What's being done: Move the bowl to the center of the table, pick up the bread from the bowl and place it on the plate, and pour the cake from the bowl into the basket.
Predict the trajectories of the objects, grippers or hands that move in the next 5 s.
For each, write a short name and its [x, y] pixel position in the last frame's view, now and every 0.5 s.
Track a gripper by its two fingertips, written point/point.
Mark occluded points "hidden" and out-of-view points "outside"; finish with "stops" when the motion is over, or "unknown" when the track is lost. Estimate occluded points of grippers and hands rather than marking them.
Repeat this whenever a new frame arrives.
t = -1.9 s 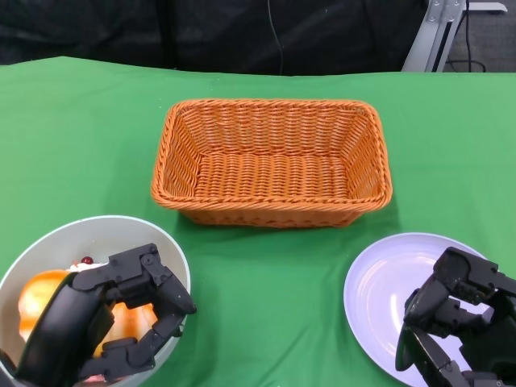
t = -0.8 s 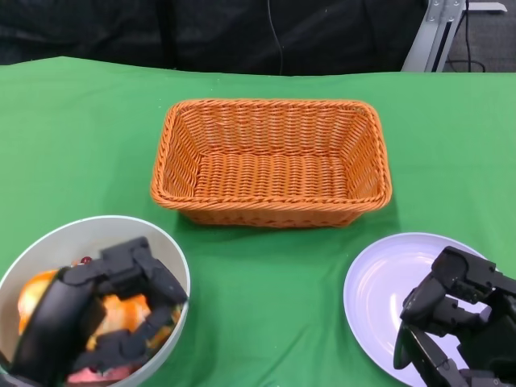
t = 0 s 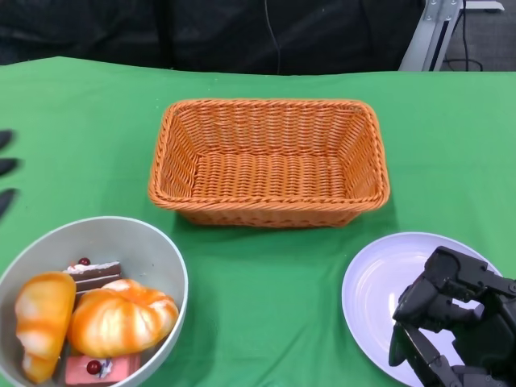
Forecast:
grey bowl: [93, 305] [93, 305] [93, 305] [94, 305] [98, 304] [124, 303] [154, 304] [179, 307] [202, 305] [225, 302] [246, 300]
round bread roll: [123, 319] [123, 319] [123, 319] [125, 319] [132, 318] [158, 316] [187, 317] [211, 317] [233, 314] [253, 310] [273, 307]
croissant: [45, 324] [45, 324] [45, 324] [47, 324] [53, 325] [81, 326] [112, 328] [138, 332] [163, 331] [187, 328] [209, 326]
chocolate cake slice: [94, 277] [94, 277] [94, 277] [95, 277] [98, 277] [115, 276] [137, 277] [160, 281] [177, 280] [193, 278] [209, 276]
salmon-pink cake with cherry: [102, 369] [102, 369] [102, 369] [104, 369] [112, 368] [139, 367] [169, 369] [198, 367] [223, 364] [247, 360] [269, 356]
left gripper: [16, 191]/[12, 134] outside outside outside [30, 264]/[14, 244] [47, 264]/[34, 246] [69, 268]/[59, 251] [93, 273]/[82, 262] [113, 272]/[103, 263] [131, 271]/[122, 261] [148, 271]/[141, 261]
right gripper: [393, 364]/[394, 318] [390, 361]/[391, 316] [386, 359]/[387, 315] [385, 358]/[385, 314] [385, 357]/[385, 313] [385, 357]/[385, 313] [384, 358]/[383, 313] stops

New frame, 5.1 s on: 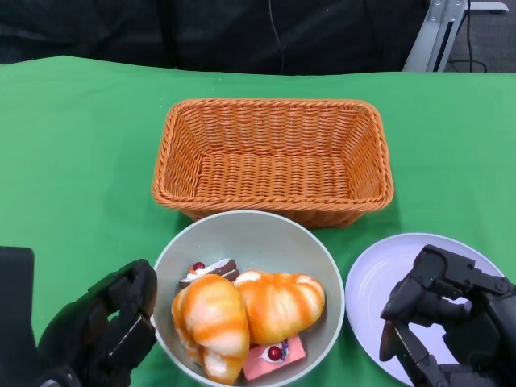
left gripper: [152, 273]/[145, 263] [153, 269]/[145, 259] [119, 241]/[102, 225] [121, 242]/[119, 197] [129, 255]/[138, 231] [131, 256]/[142, 244] [141, 258]/[150, 247] [149, 261]/[158, 251] [152, 259]/[161, 250] [155, 261]/[165, 251] [156, 260]/[166, 250]
right gripper: [384, 360]/[382, 317] [383, 360]/[381, 317] [383, 360]/[381, 317] [388, 361]/[387, 318] [403, 354]/[403, 313] [397, 333]/[393, 296] [359, 338]/[337, 259] [312, 344]/[281, 249] [277, 355]/[242, 270] [278, 355]/[240, 281] [289, 337]/[248, 264]

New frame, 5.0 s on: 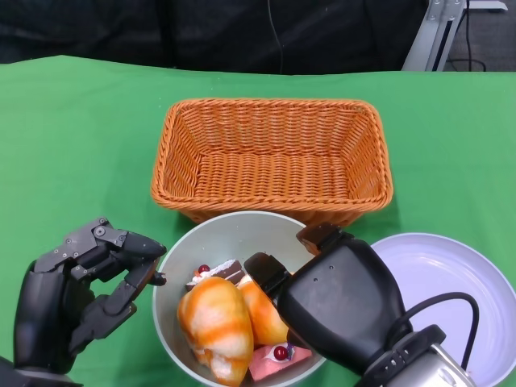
round bread roll: [281, 306] [281, 306] [281, 306] [278, 304] [275, 302] [272, 298] [267, 286] [263, 275] [268, 262] [308, 243] [388, 249]
salmon-pink cake with cherry: [279, 355] [279, 355] [279, 355] [276, 353] [273, 352] [270, 350] [269, 349] stops
left gripper: [156, 260]/[166, 250] [158, 261]/[167, 252] [160, 263]/[169, 253] [163, 265]/[173, 255] [167, 268]/[177, 257] [169, 270]/[180, 259] [169, 270]/[180, 259] [168, 271]/[179, 260] [167, 271]/[178, 260] [163, 270]/[174, 259] [159, 268]/[168, 258]
right gripper: [289, 337]/[248, 264] [293, 337]/[254, 266] [295, 348]/[259, 279] [290, 344]/[256, 275] [286, 339]/[252, 270] [281, 333]/[250, 265] [277, 323]/[247, 256] [273, 313]/[245, 246] [277, 303]/[252, 234] [318, 292]/[293, 210] [397, 300]/[375, 215]

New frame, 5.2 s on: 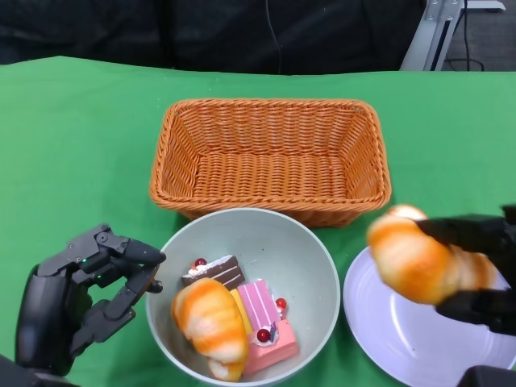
round bread roll: [429, 256] [452, 282] [444, 292] [437, 302] [438, 314] [439, 327] stops
left gripper: [157, 267]/[165, 257] [153, 266]/[161, 256] [154, 267]/[162, 257] [155, 268]/[163, 259] [156, 270]/[165, 260] [157, 271]/[167, 260] [157, 271]/[167, 260] [158, 271]/[168, 260] [150, 258]/[158, 248] [142, 245]/[148, 235] [145, 236]/[150, 227]
right gripper: [436, 307]/[416, 223] [457, 325]/[440, 253] [451, 330]/[434, 265] [444, 335]/[427, 277] [449, 354]/[429, 291] [454, 372]/[431, 305] [444, 376]/[421, 288] [393, 344]/[370, 240] [326, 356]/[295, 260] [259, 368]/[221, 279] [254, 362]/[227, 284]

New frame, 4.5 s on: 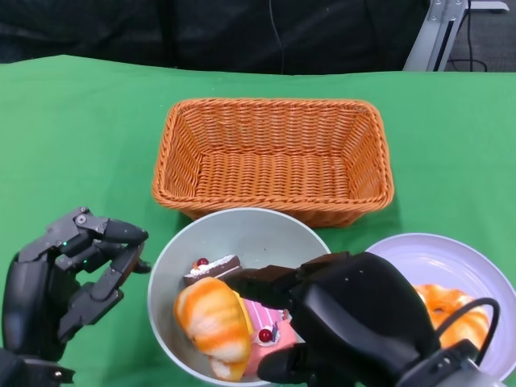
grey bowl: [244, 298] [244, 298] [244, 298] [244, 298] [244, 298] [244, 298] [244, 298] [244, 294] [242, 284] [240, 277] [241, 273]
croissant: [212, 327] [212, 327] [212, 327] [212, 327] [211, 328] [211, 329] [210, 330] [210, 329] [207, 324] [206, 320] [208, 315]
chocolate cake slice: [214, 274] [214, 274] [214, 274] [214, 274] [214, 274] [214, 274] [214, 274] [213, 273] [210, 266] [209, 260] [210, 256]
pink striped cake: [260, 305] [260, 305] [260, 305] [260, 305] hidden hidden hidden [259, 300] [257, 291] [256, 285] [257, 280]
yellow striped cake: [236, 314] [236, 314] [236, 314] [236, 314] hidden hidden hidden [235, 309] [232, 300] [231, 293] [232, 289]
left gripper: [142, 245]/[148, 235] [145, 236]/[150, 227] [149, 239]/[153, 229] [149, 238]/[153, 229] [145, 231]/[149, 223] [140, 224]/[144, 215] [137, 219]/[141, 211] [139, 219]/[143, 211] [140, 220]/[144, 212] [140, 222]/[144, 214] [138, 225]/[143, 216]
right gripper: [259, 368]/[221, 279] [254, 362]/[227, 284] [240, 358]/[212, 271] [234, 357]/[207, 263] [232, 366]/[200, 275] [230, 377]/[190, 292] [229, 385]/[182, 306] [224, 385]/[175, 313] [213, 382]/[170, 317] [206, 374]/[171, 321] [206, 365]/[177, 320]

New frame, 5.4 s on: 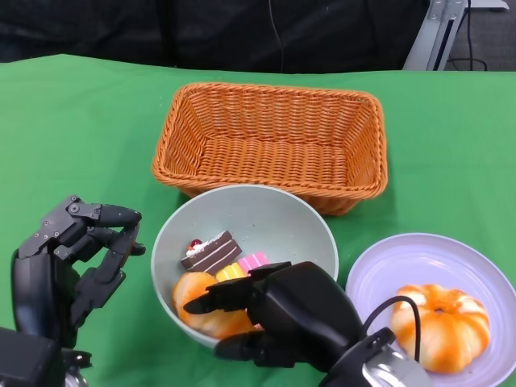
right gripper: [215, 350]/[185, 308] [218, 343]/[188, 311] [219, 339]/[191, 309] [220, 331]/[194, 304] [221, 327]/[197, 297] [222, 339]/[198, 285] [213, 333]/[193, 261] [211, 333]/[194, 263] [211, 336]/[197, 272] [210, 337]/[198, 277] [210, 338]/[199, 279]

